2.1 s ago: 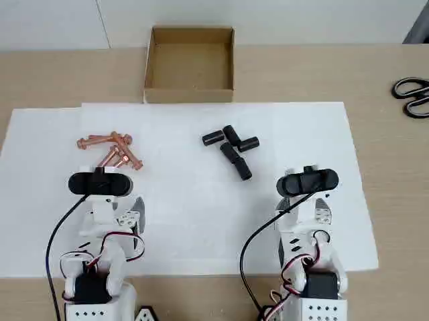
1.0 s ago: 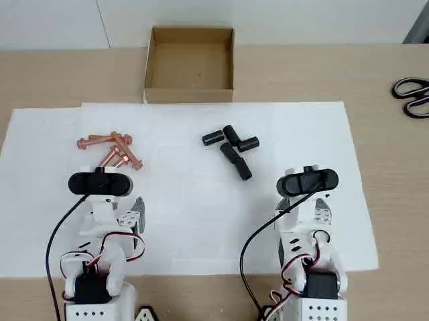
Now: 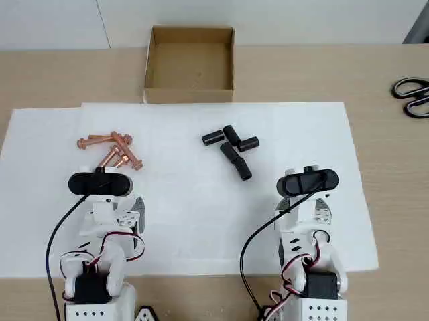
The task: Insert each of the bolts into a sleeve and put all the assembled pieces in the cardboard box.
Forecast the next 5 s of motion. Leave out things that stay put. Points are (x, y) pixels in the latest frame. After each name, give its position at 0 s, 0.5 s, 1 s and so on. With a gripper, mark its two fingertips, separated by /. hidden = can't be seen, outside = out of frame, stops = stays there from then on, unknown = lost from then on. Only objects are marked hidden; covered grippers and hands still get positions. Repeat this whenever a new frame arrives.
left gripper: (102, 195)/(139, 197) (105, 195)/(143, 197) (93, 190)/(132, 190) (19, 184)/(57, 170) (5, 172)/(38, 156) (20, 148)/(64, 141) (64, 173)/(98, 171) (82, 185)/(114, 187) stops
right gripper: (286, 197)/(320, 198) (286, 197)/(320, 198) (296, 188)/(336, 184) (371, 187)/(411, 213) (378, 171)/(411, 195) (325, 119)/(371, 118) (269, 146)/(299, 144) (241, 155)/(269, 155) (229, 161)/(257, 159) (229, 165)/(255, 163) (238, 168)/(262, 171)

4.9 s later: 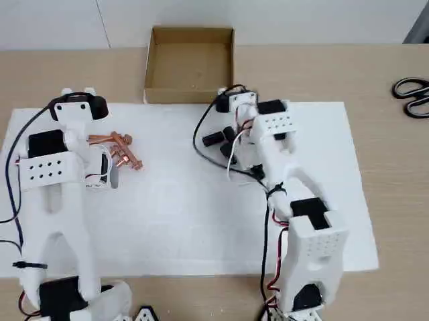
copper bolt: (104, 163) (104, 163) (104, 163) (104, 163) (104, 163) (104, 163) (104, 163) (104, 163) (104, 163) (107, 162) (107, 153)
left gripper: (83, 185)/(115, 187) (83, 185)/(115, 187) (83, 185)/(115, 187) (83, 185)/(115, 187) (83, 185)/(115, 187) (86, 181)/(117, 184) (92, 165)/(120, 169) (83, 155)/(104, 163) (93, 155)/(114, 164) (105, 156)/(113, 161) (105, 148)/(114, 153)
right gripper: (238, 167)/(262, 171) (237, 170)/(260, 174) (237, 170)/(256, 171) (237, 170)/(252, 167) (238, 170)/(251, 165) (243, 164)/(257, 160) (260, 144)/(274, 141) stops

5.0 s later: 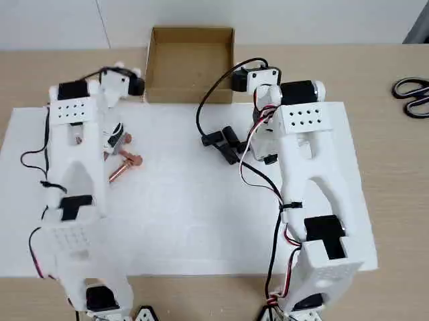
black sleeve: hidden hidden (292, 139) (274, 175) (233, 183) (206, 201) (203, 203) stops
copper bolt: (107, 153) (70, 132) (95, 150) (131, 151) (151, 157) (171, 162) (184, 165) (186, 165) (189, 170) (192, 174) (192, 174)
left gripper: (105, 148)/(114, 153) (64, 124)/(76, 124) (85, 142)/(99, 143) (119, 137)/(134, 134) (137, 142)/(152, 137) (159, 146)/(174, 143) (171, 148)/(188, 146) (172, 148)/(188, 146) (176, 152)/(192, 150) (179, 155)/(196, 154) (179, 156)/(196, 154)
right gripper: (260, 144)/(274, 141) (265, 122)/(282, 118) (282, 144)/(303, 138) (264, 174)/(283, 170) (224, 185)/(241, 179) (195, 201)/(214, 194) (192, 205)/(210, 195) stops

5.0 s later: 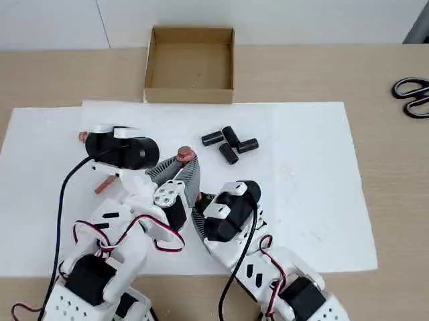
copper bolt: (192, 174) (195, 181) (197, 188) (197, 196) (199, 202) (201, 208) hidden hidden hidden hidden hidden
left gripper: (179, 156)/(196, 154) (182, 163)/(199, 163) (185, 171)/(201, 172) (185, 180)/(202, 181) (183, 188)/(203, 194) (180, 194)/(204, 209) (144, 195)/(177, 207) (86, 193)/(129, 193) (62, 193)/(110, 187) stops
right gripper: (192, 206)/(210, 195) (192, 207)/(210, 196) (192, 208)/(210, 197) (192, 208)/(209, 198) (192, 208)/(210, 197) (192, 207)/(210, 196) (204, 201)/(223, 192) (225, 193)/(244, 185) (247, 152)/(264, 145) (231, 60)/(247, 54) (209, 54)/(223, 48)

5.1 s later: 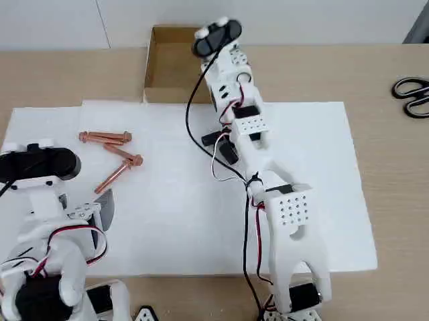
right gripper: (204, 58)/(218, 51) (198, 76)/(212, 69) (203, 56)/(234, 36) (231, 23)/(267, 5) (248, 43)/(291, 26) (258, 72)/(296, 59) (248, 108)/(279, 102) (223, 137)/(252, 132) (212, 150)/(238, 145) (213, 152)/(235, 146) (217, 154)/(235, 148)

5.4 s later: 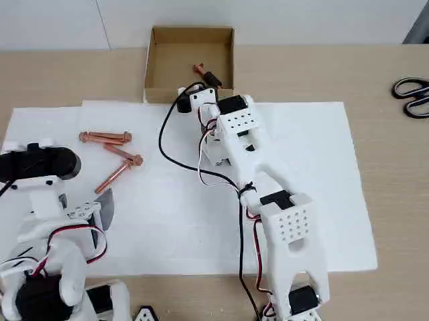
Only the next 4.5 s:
copper bolt: (113, 177) (113, 177) (113, 177) (113, 177) (113, 177) (114, 177) (116, 177) (120, 177) (122, 176) hidden
left gripper: (64, 193)/(111, 189) (65, 189)/(111, 187) (68, 179)/(110, 183) (85, 172)/(119, 185) (104, 167)/(129, 181) (111, 167)/(129, 178) (115, 169)/(126, 178) (120, 169)/(129, 177) (114, 152)/(125, 160) (101, 129)/(112, 136)
right gripper: (220, 156)/(234, 148) (231, 146)/(245, 140) (246, 136)/(260, 130) (252, 133)/(267, 127) (253, 134)/(267, 128) (253, 134)/(267, 128) (253, 134)/(267, 128) (253, 134)/(267, 128) (257, 125)/(273, 119) (264, 112)/(282, 106)

